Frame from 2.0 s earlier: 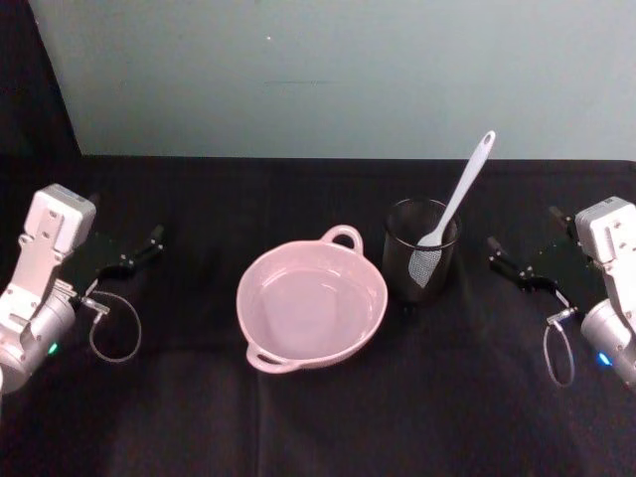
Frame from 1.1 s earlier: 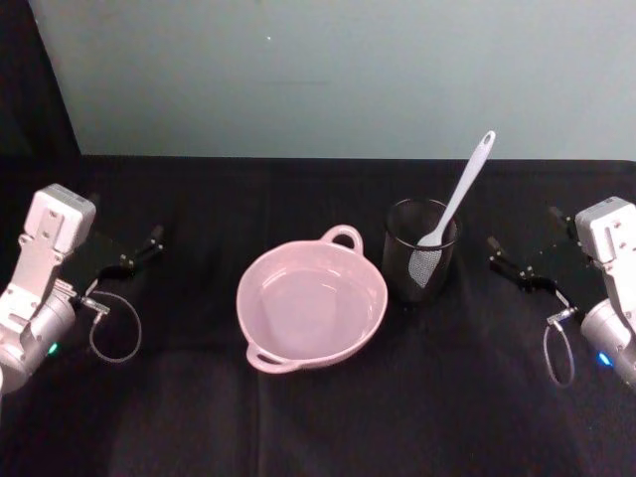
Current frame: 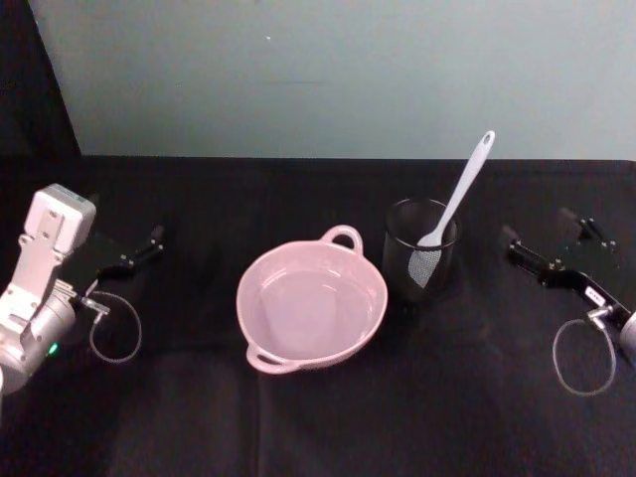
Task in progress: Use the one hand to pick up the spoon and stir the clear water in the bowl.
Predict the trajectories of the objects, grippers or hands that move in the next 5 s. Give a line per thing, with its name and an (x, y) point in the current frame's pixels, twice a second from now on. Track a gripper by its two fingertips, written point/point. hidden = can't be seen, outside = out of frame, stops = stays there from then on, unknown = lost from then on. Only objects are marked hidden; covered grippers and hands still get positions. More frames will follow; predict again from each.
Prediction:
white spatula spoon: (448, 215) (448, 215) (448, 215) (448, 215) (448, 215) (448, 215) (448, 215) (446, 215) (446, 198) (447, 175) (448, 153)
robot's right gripper: (503, 235)/(558, 216) (482, 204)/(525, 203) (466, 182)/(505, 188) (453, 169)/(494, 174) (445, 160)/(487, 165) (441, 158)/(483, 163) (446, 158)/(477, 162) (457, 160)/(469, 161) (461, 160)/(467, 161) (467, 133)/(474, 132) (457, 98)/(464, 96)

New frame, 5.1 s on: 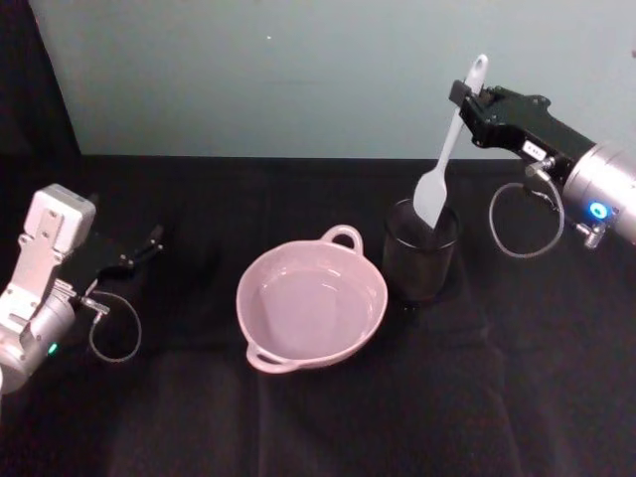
white spatula spoon: (448, 148) (420, 144) (386, 153) (337, 206) (319, 239) (313, 254) (305, 277) (278, 271) (275, 246) (296, 234) (312, 249)
robot's right gripper: (455, 91)/(462, 89) (443, 66)/(451, 62) (383, 91)/(389, 87) (328, 158)/(333, 153) (308, 197)/(313, 191) (301, 213)/(306, 206) (293, 236)/(298, 229) (260, 234)/(264, 227) (255, 202)/(261, 196) (286, 178)/(292, 172) (311, 193)/(316, 186)

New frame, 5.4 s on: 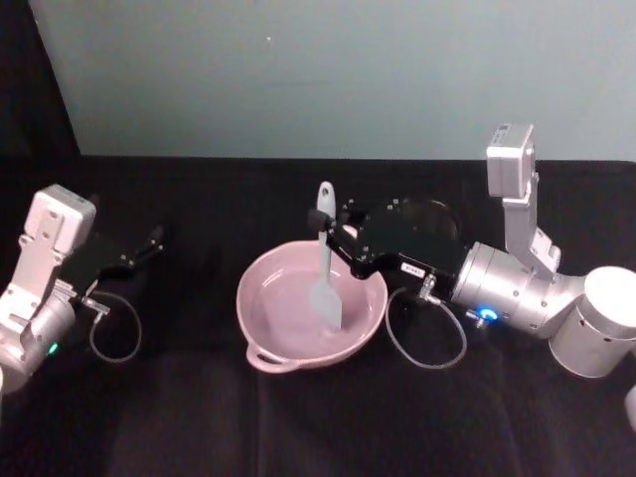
white spatula spoon: (325, 260) (292, 259) (281, 243) (304, 206) (318, 228) (332, 250) (302, 260) (296, 244) (314, 227) (330, 235) (316, 251)
robot's right gripper: (310, 217)/(315, 211) (272, 239)/(277, 232) (262, 187)/(268, 181) (296, 157)/(302, 153) (321, 170)/(327, 165) (322, 207)/(327, 201) (284, 230)/(289, 224) (278, 198)/(284, 192) (304, 180)/(310, 175) (319, 192)/(324, 186) (315, 218)/(320, 212)

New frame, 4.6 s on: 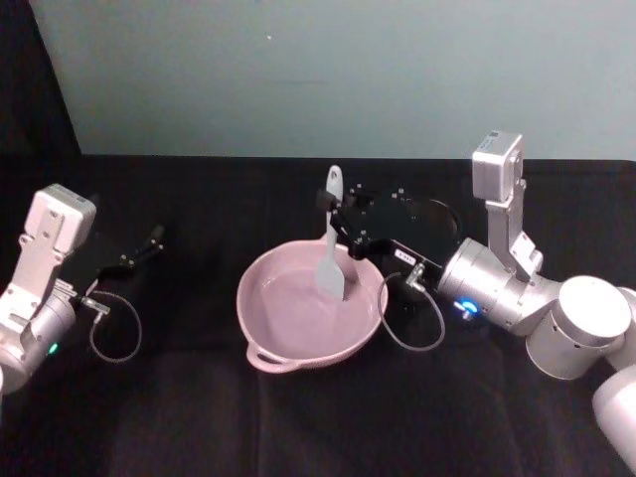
white spatula spoon: (331, 237) (314, 253) (297, 268) (290, 248) (310, 230) (335, 234) (328, 264) (298, 278) (285, 260) (296, 236) (321, 227)
robot's right gripper: (319, 197)/(325, 191) (312, 221)/(317, 214) (284, 229)/(289, 222) (270, 208)/(276, 202) (296, 180)/(302, 174) (331, 190)/(337, 184) (320, 227)/(325, 221) (282, 241)/(287, 234) (265, 219)/(271, 213) (283, 190)/(289, 185) (313, 177)/(319, 172)

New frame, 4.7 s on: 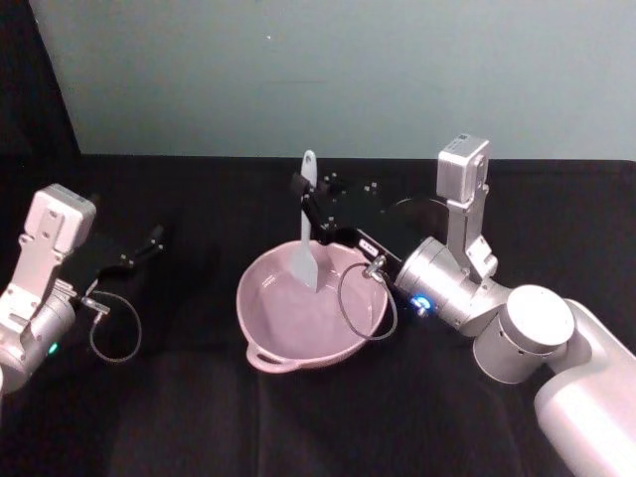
white spatula spoon: (306, 226) (334, 229) (324, 253) (299, 259) (303, 237) (322, 227) (333, 216) (353, 194) (382, 172) (412, 149) (428, 145)
robot's right gripper: (294, 181)/(301, 176) (328, 183)/(334, 178) (319, 210)/(325, 204) (286, 223)/(292, 217) (287, 190)/(292, 185) (314, 181)/(320, 176) (326, 171)/(332, 165) (338, 142)/(345, 137) (360, 117)/(367, 112) (410, 86)/(416, 83) (454, 67)/(461, 65)

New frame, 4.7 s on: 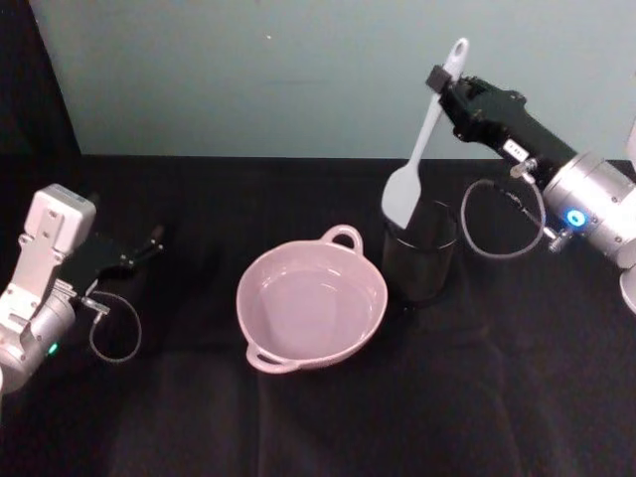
white spatula spoon: (423, 140) (431, 149) (440, 157) (441, 178) (441, 201) (440, 208) stops
robot's right gripper: (435, 76)/(441, 74) (455, 71)/(461, 70) (452, 97)/(459, 96) (463, 123)/(469, 123) (457, 144)/(463, 145) (456, 153)/(461, 153) (455, 157)/(461, 158) (449, 155)/(464, 156) (439, 154)/(472, 156) (443, 165)/(485, 165) (488, 183)/(536, 177)

